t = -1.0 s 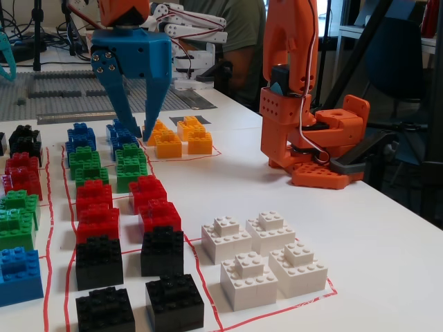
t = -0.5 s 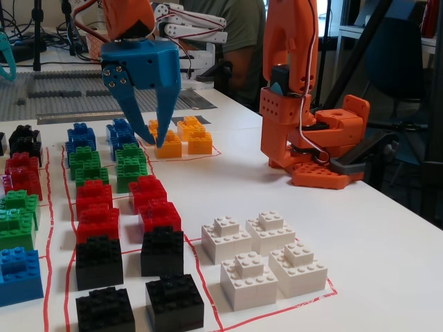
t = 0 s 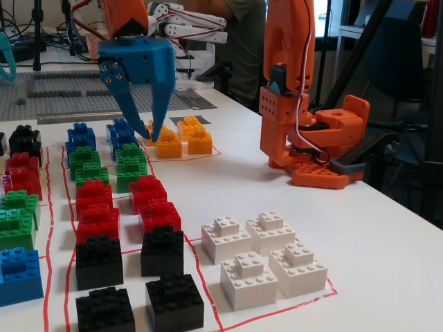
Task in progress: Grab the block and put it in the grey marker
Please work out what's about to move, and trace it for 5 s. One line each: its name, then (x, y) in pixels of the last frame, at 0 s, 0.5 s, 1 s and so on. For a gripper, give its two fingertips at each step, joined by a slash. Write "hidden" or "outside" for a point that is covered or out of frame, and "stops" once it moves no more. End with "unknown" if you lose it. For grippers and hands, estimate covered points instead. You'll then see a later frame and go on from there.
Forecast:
green toy block: (130, 158) (130, 158) (130, 158) (130, 158) (130, 158) (130, 158) (130, 158) (138, 157) (145, 131) (147, 95) (176, 87)
gripper: (153, 142)/(153, 142) (155, 118)/(153, 118) (170, 125)/(142, 128) (163, 131)/(130, 134) (158, 144)/(123, 147) (157, 152)/(124, 155) (159, 163)/(129, 168) (154, 164)/(136, 167) (161, 141)/(142, 144) (161, 107)/(142, 108) (197, 95)/(182, 95)

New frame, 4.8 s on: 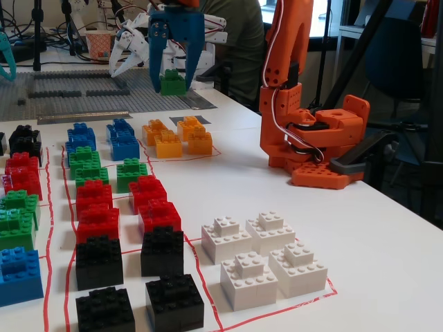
green toy block: (172, 83) (181, 92) (187, 104) (188, 111) stops
gripper: (183, 94)/(166, 94) (196, 99)/(182, 99) (200, 114)/(187, 114) (198, 118)/(184, 117) (202, 117)/(174, 118) (201, 71)/(176, 70) (175, 105)/(175, 105) (150, 131)/(150, 131) (152, 146)/(152, 146) (142, 144)/(141, 144) (144, 143)/(143, 143)

